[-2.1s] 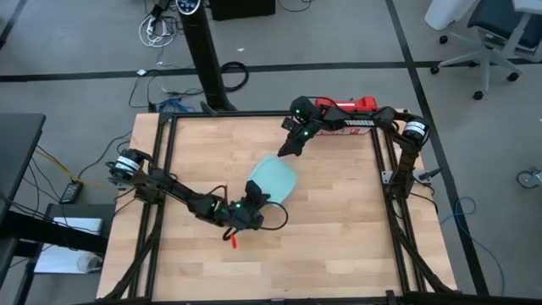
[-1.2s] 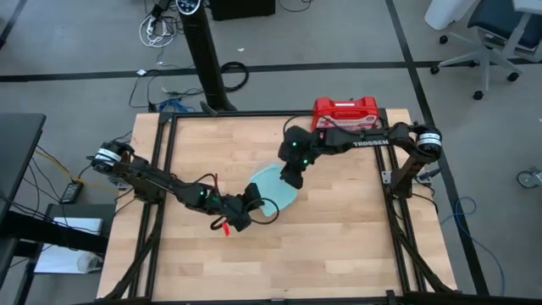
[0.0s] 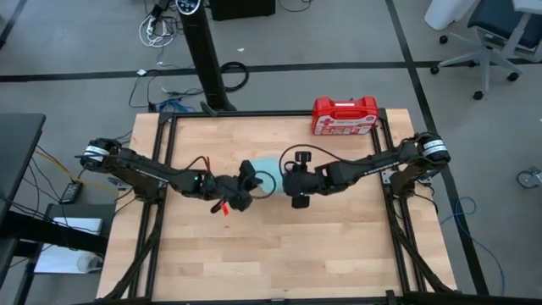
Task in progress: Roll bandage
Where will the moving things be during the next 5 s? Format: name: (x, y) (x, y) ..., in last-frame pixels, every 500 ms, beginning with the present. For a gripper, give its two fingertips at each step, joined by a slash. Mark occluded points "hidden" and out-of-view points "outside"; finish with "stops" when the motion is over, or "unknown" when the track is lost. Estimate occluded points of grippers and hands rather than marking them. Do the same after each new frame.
teal plastic lid: (268, 176) (269, 170) (271, 164) (273, 164) (274, 165) (277, 158) (278, 163) (276, 171) (277, 175) (283, 182) (293, 189)
clear plastic container: (274, 178) (274, 178) (275, 178) (275, 178) (275, 178) (276, 178) (276, 179) (278, 185) (279, 187) (281, 190) (286, 194)
red bandage roll: hidden (277, 180) (277, 180) (277, 180) (277, 180) (278, 180) (279, 183) (280, 190) (282, 192) (285, 195) (289, 198)
robot's left gripper: (262, 182)/(261, 184) (263, 171)/(262, 173) (268, 163)/(268, 166) (269, 162)/(269, 165) (267, 162)/(267, 165) (253, 148)/(253, 152) (250, 156)/(250, 161) (254, 174)/(254, 178) (258, 171)/(258, 175) (252, 181)/(252, 186) (255, 194)/(255, 198)
robot's right gripper: (287, 179)/(287, 172) (301, 181)/(302, 173) (300, 178)/(301, 171) (295, 175)/(296, 168) (295, 172)/(296, 170) (304, 157)/(304, 155) (302, 160)/(302, 158) (296, 171)/(296, 169) (299, 170)/(298, 168) (305, 180)/(305, 179) (315, 195)/(316, 193)

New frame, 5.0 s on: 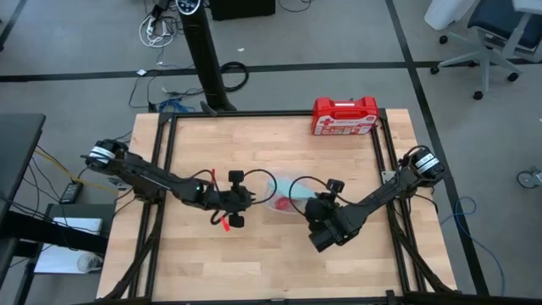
teal plastic lid: (293, 189) (280, 176) (272, 172) (283, 161) (277, 168) (273, 172) stops
clear plastic container: (286, 194) (279, 188) (273, 177) (270, 177) (271, 178) (272, 178) hidden hidden hidden hidden hidden
red bandage roll: (289, 198) (289, 189) (284, 175) (279, 178) hidden hidden hidden hidden hidden hidden hidden
robot's left gripper: (255, 194)/(255, 198) (266, 199)/(265, 203) (266, 188)/(267, 192) (261, 180)/(261, 185) (257, 173)/(258, 177) (260, 178)/(261, 182) stops
robot's right gripper: (315, 195)/(316, 193) (304, 180)/(304, 178) (295, 171)/(295, 169) (307, 160)/(307, 159) (301, 166)/(301, 165) (296, 175)/(296, 173) (293, 180)/(292, 176) (293, 183)/(291, 177) (292, 185)/(291, 179) (293, 188)/(291, 182) (294, 192)/(292, 185)

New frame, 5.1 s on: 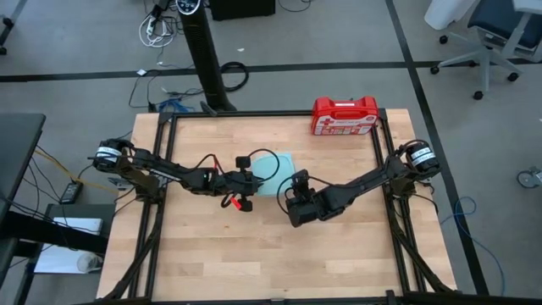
robot's left gripper: (263, 179)/(263, 183) (263, 179)/(263, 183) (254, 171)/(254, 175) (249, 163)/(249, 167) (251, 164)/(251, 168) (252, 164)/(253, 167) (256, 164)/(256, 168) (257, 165)/(257, 169) (254, 164)/(254, 168) (253, 158)/(254, 162) (270, 165)/(270, 170)
robot's right gripper: (294, 192)/(292, 185) (297, 192)/(295, 184) (309, 188)/(309, 179) (310, 179)/(312, 171) (309, 178)/(311, 169) (309, 183)/(311, 175) (300, 187)/(302, 179) (299, 187)/(302, 179) (311, 186)/(313, 178) (305, 184)/(308, 176) (286, 178)/(288, 172)

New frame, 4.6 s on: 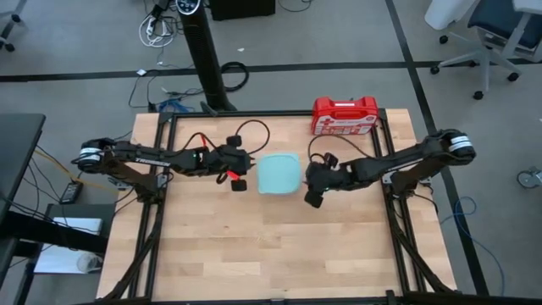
robot's left gripper: (255, 159)/(256, 163) (271, 165)/(270, 169) (268, 153)/(268, 157) (271, 158)/(271, 161) stops
robot's right gripper: (305, 183)/(308, 175) (284, 179)/(285, 173) (284, 177)/(284, 174) (278, 180)/(276, 179) (278, 175)/(276, 174) (277, 175)/(275, 176) (269, 188)/(267, 189) (277, 177)/(274, 179) (278, 177)/(275, 178) (276, 177)/(273, 178) (273, 179)/(272, 177)

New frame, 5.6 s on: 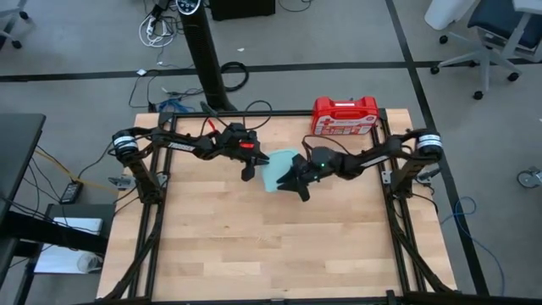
robot's left gripper: (269, 159)/(268, 163) (268, 159)/(268, 163) (268, 159)/(268, 163) (269, 159)/(269, 162) (281, 160)/(281, 163) (282, 152)/(283, 152) (288, 163)/(288, 163) (281, 159)/(280, 157) (275, 157)/(273, 155) (281, 170)/(280, 168) (280, 165)/(279, 164)
robot's right gripper: (278, 188)/(277, 183) (287, 179)/(289, 172) (291, 181)/(294, 174) stops

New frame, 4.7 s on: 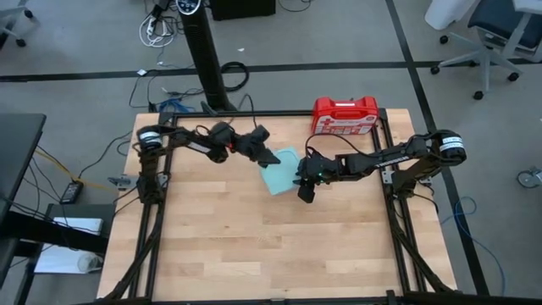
robot's left gripper: (280, 164)/(279, 162) (278, 168)/(277, 166) (280, 159)/(278, 158) (275, 159)/(274, 158) (282, 173)/(280, 172) (283, 177)/(282, 176) (279, 197)/(278, 196) (287, 190)/(286, 188) (286, 192)/(285, 190) (289, 194)/(288, 192) (289, 195)/(288, 194)

